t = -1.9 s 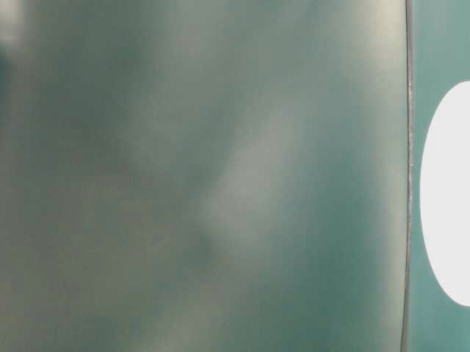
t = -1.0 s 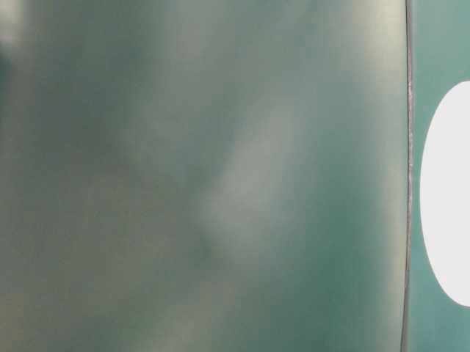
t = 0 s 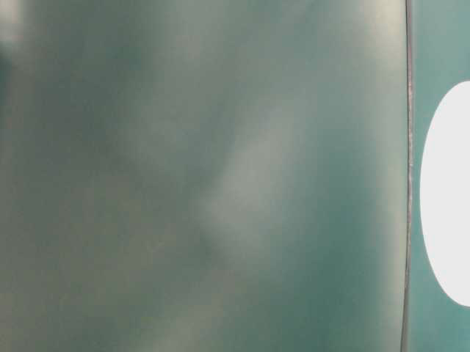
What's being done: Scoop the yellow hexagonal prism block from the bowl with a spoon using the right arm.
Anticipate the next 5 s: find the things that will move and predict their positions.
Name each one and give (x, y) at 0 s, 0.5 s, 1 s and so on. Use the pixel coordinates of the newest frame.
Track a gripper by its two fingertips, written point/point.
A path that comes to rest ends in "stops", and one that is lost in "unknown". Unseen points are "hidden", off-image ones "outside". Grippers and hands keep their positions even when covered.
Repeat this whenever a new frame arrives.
red plastic spoon: hidden (432, 33) (410, 48) (401, 75) (414, 103) (430, 113) (449, 111) (457, 117) (451, 134) (452, 141) (462, 145)
robot's right gripper: outside outside outside/(379, 19) (366, 38)/(363, 52) (395, 88)/(389, 96) (407, 98)/(399, 103) (442, 100)/(429, 105) (455, 118)/(440, 120) (443, 137)/(429, 136) (443, 144)/(429, 143) (463, 147)/(447, 145)

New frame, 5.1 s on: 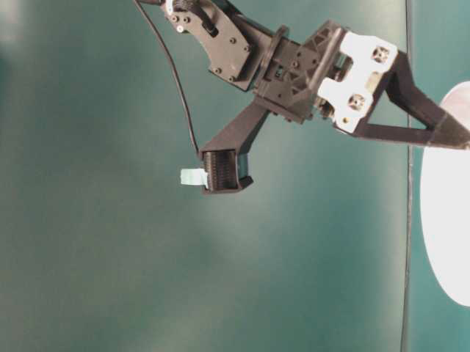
red plastic spoon: (464, 146) (459, 136) (459, 135) (459, 134) (461, 132) (462, 129) (463, 129) (463, 130) (452, 153) (436, 175) (395, 170)
yellow hexagonal block: hidden hidden hidden hidden hidden hidden hidden hidden hidden (456, 231) (409, 222)
robot's right gripper: (464, 150)/(447, 148) (469, 156)/(452, 154) outside/(460, 156) outside/(456, 161) outside/(456, 161) outside/(466, 160) outside/(464, 164) outside/(464, 164) outside/(456, 161) (423, 160)/(410, 159) (375, 148)/(367, 149)

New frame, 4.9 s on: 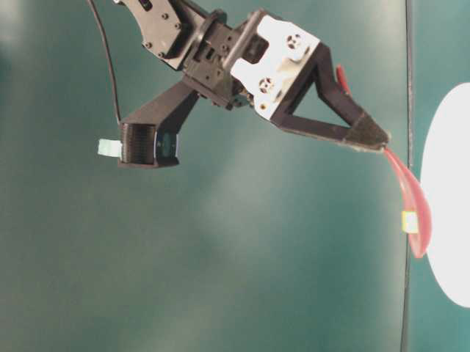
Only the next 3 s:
red plastic spoon: (397, 170) (382, 171) (368, 174) (337, 172) (318, 165) (300, 158) (285, 152)
yellow hexagonal block: (410, 222) (396, 222) (382, 226) (348, 225) (329, 218) (310, 211) (295, 205)
robot's right gripper: (377, 148)/(369, 148) (359, 149)/(353, 150) (349, 154)/(343, 154) (312, 151)/(310, 153) (265, 130)/(268, 135) (256, 128)/(260, 133) (253, 128)/(257, 134)

